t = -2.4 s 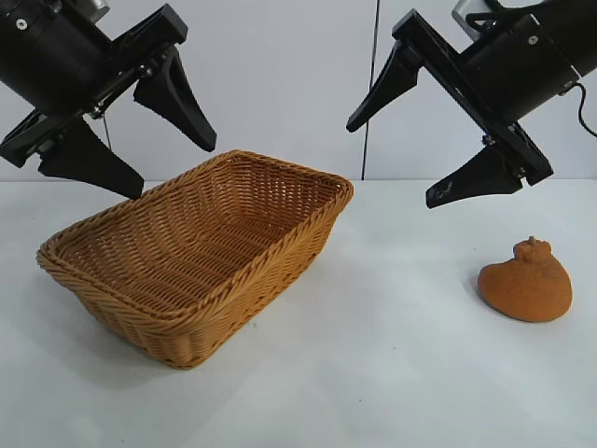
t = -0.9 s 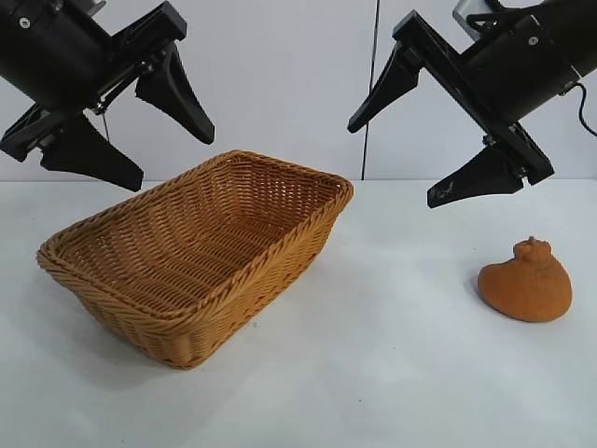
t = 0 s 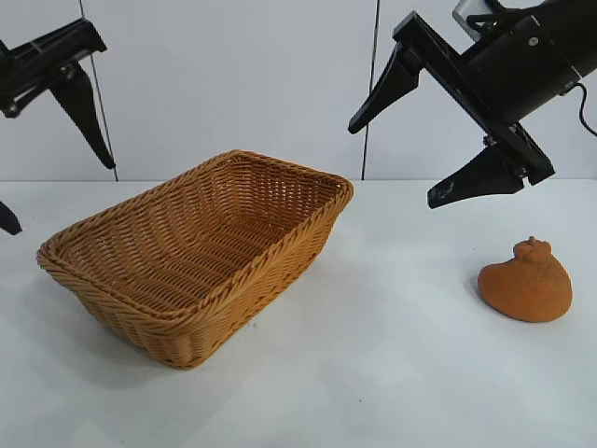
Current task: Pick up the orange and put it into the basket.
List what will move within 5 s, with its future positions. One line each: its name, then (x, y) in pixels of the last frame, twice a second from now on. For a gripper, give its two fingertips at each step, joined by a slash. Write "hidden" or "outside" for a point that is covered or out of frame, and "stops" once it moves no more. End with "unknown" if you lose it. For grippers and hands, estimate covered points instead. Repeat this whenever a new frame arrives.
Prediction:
woven wicker basket: (194, 255) (194, 255) (194, 255) (204, 239) (220, 212) (247, 222) (265, 247) (274, 271) (276, 275) stops
left gripper: (113, 168)/(17, 233) (121, 224)/(38, 287) (134, 270)/(69, 327) (131, 265)/(86, 304) (115, 230)/(89, 245) (125, 222)/(93, 209) (147, 235)/(104, 217) (176, 254)/(109, 253) (140, 186)/(63, 190) (44, 156)/(10, 161) outside

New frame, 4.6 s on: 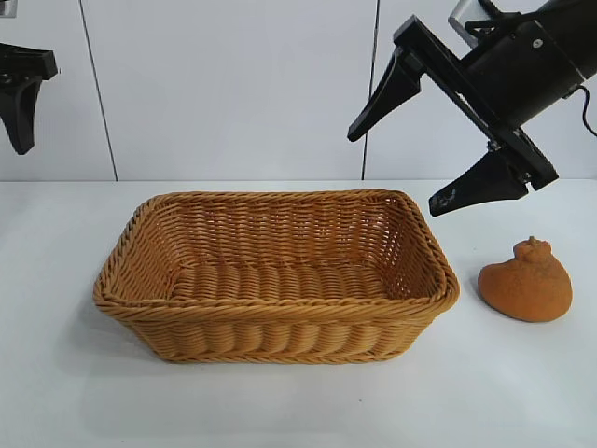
orange with knobby top: (525, 283) (525, 283) (525, 283) (525, 283) (525, 283) (525, 283) (527, 266) (533, 223) (460, 137) (312, 130) (278, 210)
right gripper: (350, 139)/(431, 211) (350, 139)/(431, 211) (349, 142)/(430, 214) (378, 108)/(467, 160) (461, 119)/(548, 153) (498, 184)/(592, 209) (498, 243)/(578, 259) (526, 222)/(560, 214) (457, 140)/(488, 125) (311, 137)/(342, 120) (276, 220)/(305, 203)

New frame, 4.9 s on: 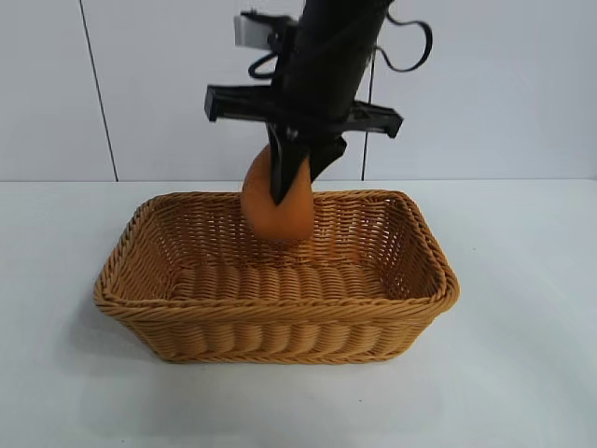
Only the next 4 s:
orange with knobby top: (277, 193) (282, 262) (287, 269) (289, 273) stops
right gripper: (277, 204)/(304, 186) (273, 265)/(310, 250) (278, 178)/(348, 169) (336, 132)/(419, 128) (463, 138)/(533, 137) (534, 142)/(595, 142) outside outside outside

